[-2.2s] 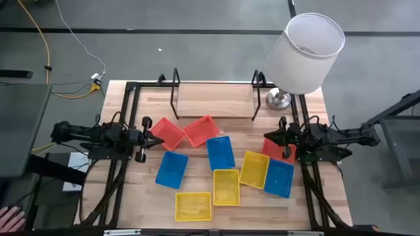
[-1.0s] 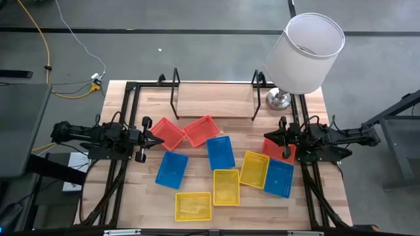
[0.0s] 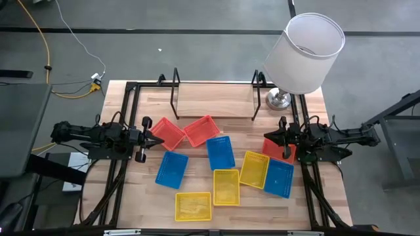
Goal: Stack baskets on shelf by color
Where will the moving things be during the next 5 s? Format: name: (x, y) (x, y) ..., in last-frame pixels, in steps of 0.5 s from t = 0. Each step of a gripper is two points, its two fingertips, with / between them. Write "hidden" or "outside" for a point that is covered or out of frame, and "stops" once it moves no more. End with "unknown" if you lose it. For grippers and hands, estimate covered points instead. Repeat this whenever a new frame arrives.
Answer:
robot's right gripper: (264, 135)/(264, 135) (264, 135)/(264, 135) (264, 135)/(264, 135) (264, 135)/(264, 135) (264, 135)/(264, 135) (264, 136)/(264, 136) (264, 136)/(264, 136) (264, 136)/(264, 136) (272, 131)/(272, 131) (262, 137)/(264, 133) (279, 150)/(285, 147)

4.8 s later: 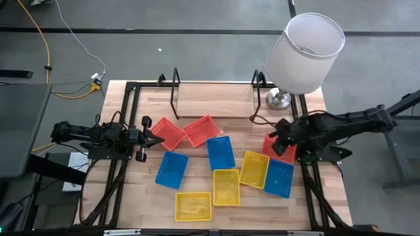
red plastic basket: (280, 148) (280, 148) (280, 148) (279, 147) (279, 147) (280, 147) (279, 147) (278, 146) (276, 146) (264, 146) (228, 130)
yellow plastic basket: (254, 170) (254, 170) (254, 170) (254, 170) (254, 170) (254, 170) (254, 170) (254, 170) (254, 170) (253, 174) (251, 192)
robot's right gripper: (276, 147)/(281, 143) (279, 147)/(284, 144) (278, 145)/(282, 140) (278, 142)/(282, 137) (278, 139)/(282, 134) (279, 139)/(282, 134) (280, 139)/(284, 133) (281, 138)/(283, 135) (282, 136)/(282, 136) (271, 139)/(271, 139) (242, 122)/(242, 122)

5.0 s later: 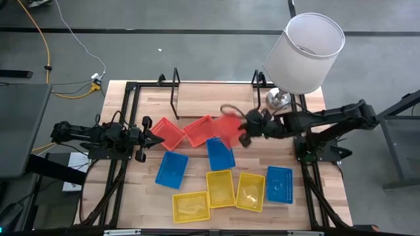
red plastic basket: (228, 130) (234, 108) (233, 103) (234, 102) (234, 102) (234, 102) (234, 102) (235, 102) (238, 102) stops
robot's right gripper: (242, 122)/(242, 122) (244, 107)/(244, 107) (243, 102)/(243, 102) (240, 100)/(246, 99) (221, 108)/(225, 104) (217, 107)/(217, 107) (218, 102)/(218, 102) (219, 100)/(219, 100) (223, 97)/(223, 97) (221, 101)/(221, 101) (222, 127)/(222, 127)

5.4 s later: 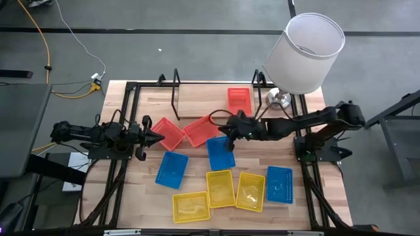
red plastic basket: (201, 131) (201, 131) (202, 131) (202, 131) (202, 130) (204, 125) (220, 114) (236, 103) stops
robot's right gripper: (218, 128)/(218, 128) (211, 127)/(216, 122) (212, 128)/(218, 122) (212, 128)/(217, 124) (215, 125)/(215, 125) (216, 115)/(216, 115) (232, 98)/(232, 98) (241, 88)/(241, 88) (240, 91)/(240, 90) (239, 92)/(239, 91) (240, 90)/(241, 88)

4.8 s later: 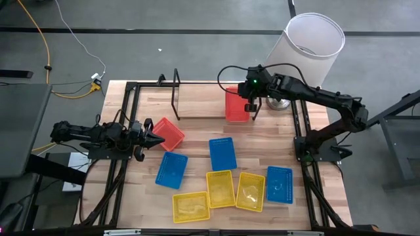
robot's left gripper: (165, 140)/(165, 140) (165, 140)/(165, 140) (165, 140)/(165, 140) (165, 139)/(165, 139) (165, 139)/(165, 139) (165, 139)/(165, 139) (165, 139)/(165, 139) (164, 143)/(164, 143) (164, 131)/(164, 132) (162, 119)/(167, 125) (156, 124)/(162, 130)
robot's right gripper: (240, 91)/(240, 90) (241, 91)/(242, 86) (236, 128)/(236, 127) (235, 126)/(235, 126) (233, 120)/(233, 120) (234, 114)/(234, 114) (229, 125)/(229, 125) (233, 148)/(233, 148) (243, 142)/(243, 142) stops

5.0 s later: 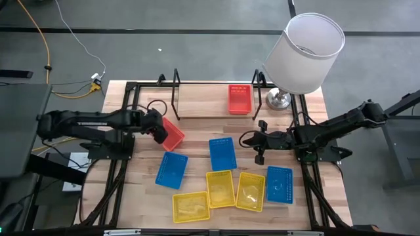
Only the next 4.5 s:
red plastic basket: (167, 134) (167, 134) (167, 132) (175, 136) (206, 119) (229, 104) (237, 98) (239, 99) stops
robot's left gripper: (156, 124)/(162, 130) (154, 122)/(161, 127) (159, 124)/(159, 124) (169, 123)/(169, 123) (193, 105)/(193, 105) (227, 88)/(227, 88) (234, 81)/(234, 81) (240, 84)/(240, 84) stops
robot's right gripper: (243, 142)/(243, 142) (243, 142)/(243, 142) (243, 142)/(243, 142) (242, 142)/(242, 142) (240, 147)/(240, 147) (252, 151)/(252, 151) (249, 153)/(249, 152) (248, 149)/(248, 149) stops

